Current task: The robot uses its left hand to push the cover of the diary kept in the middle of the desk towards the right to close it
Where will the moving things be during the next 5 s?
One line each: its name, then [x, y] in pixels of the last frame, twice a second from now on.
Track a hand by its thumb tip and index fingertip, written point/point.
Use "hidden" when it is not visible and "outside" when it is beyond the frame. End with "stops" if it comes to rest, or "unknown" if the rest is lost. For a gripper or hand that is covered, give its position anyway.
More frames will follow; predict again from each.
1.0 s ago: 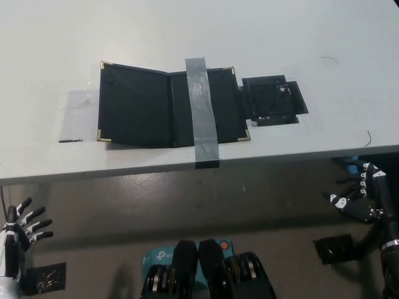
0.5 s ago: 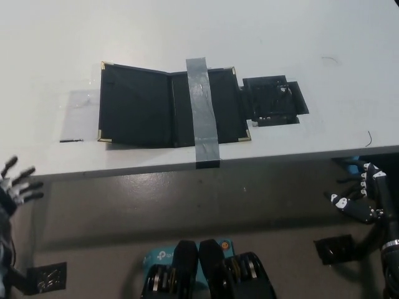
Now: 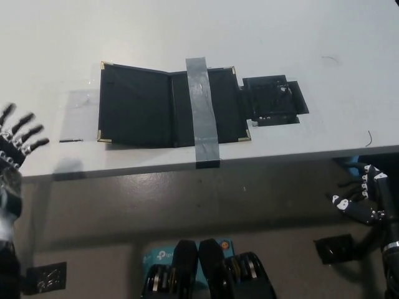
black diary with gold corners: [173, 107] [173, 107] [173, 107] [173, 109] [171, 108] [173, 108] [183, 107] [183, 105] [189, 103] [213, 99] [224, 100]
left robot hand: [0, 146]/[12, 105] [0, 135]/[29, 111] [9, 90]/[56, 93] [26, 101]/[63, 113] [21, 101]/[57, 113] [21, 102]/[57, 113] [47, 104]/[84, 111] [73, 106]/[109, 113] [103, 107]/[134, 114] [162, 110]/[172, 110] [214, 110]/[201, 107]
right robot hand: [327, 194]/[343, 164] [329, 194]/[345, 164] [330, 194]/[348, 163] [329, 194]/[346, 162] [328, 193]/[346, 161] [329, 193]/[346, 161] [328, 188]/[343, 157] [326, 186]/[341, 155] [324, 187]/[339, 156] [320, 189]/[332, 160] [316, 193]/[328, 165]

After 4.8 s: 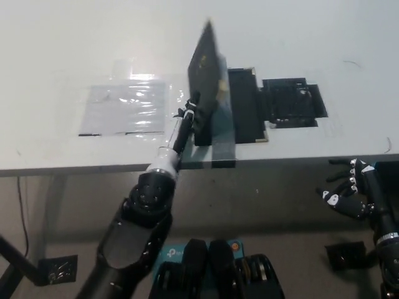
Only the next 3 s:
black diary with gold corners: [224, 97] [224, 104] [226, 105] [217, 104] [210, 105] stops
left robot hand: [197, 93]/[195, 103] [241, 134]/[211, 111] [246, 173]/[223, 126] [231, 150]/[205, 123] [195, 135]/[178, 127] [101, 163]/[111, 168] [22, 209]/[47, 214]
right robot hand: [317, 190]/[329, 161] [314, 198]/[326, 170] [307, 200]/[317, 171] [306, 203]/[316, 174] [306, 205]/[315, 177] [307, 207]/[315, 180] [307, 208]/[315, 181]

